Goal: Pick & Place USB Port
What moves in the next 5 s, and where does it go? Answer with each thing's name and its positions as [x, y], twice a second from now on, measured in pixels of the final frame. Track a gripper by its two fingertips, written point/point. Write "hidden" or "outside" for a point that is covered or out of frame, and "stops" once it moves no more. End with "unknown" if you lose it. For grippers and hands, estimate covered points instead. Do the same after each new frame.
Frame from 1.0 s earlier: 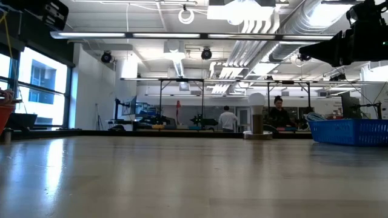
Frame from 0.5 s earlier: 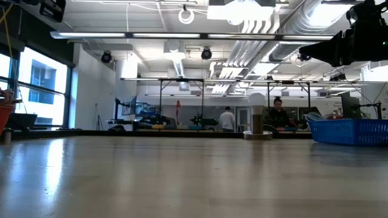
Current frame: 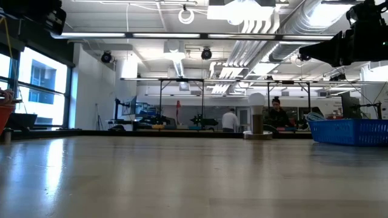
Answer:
robot's left gripper: outside outside [53, 0]/[53, 0] outside outside [44, 4]/[44, 4] [56, 12]/[56, 12] [87, 39]/[87, 39] [92, 50]/[92, 50] stops

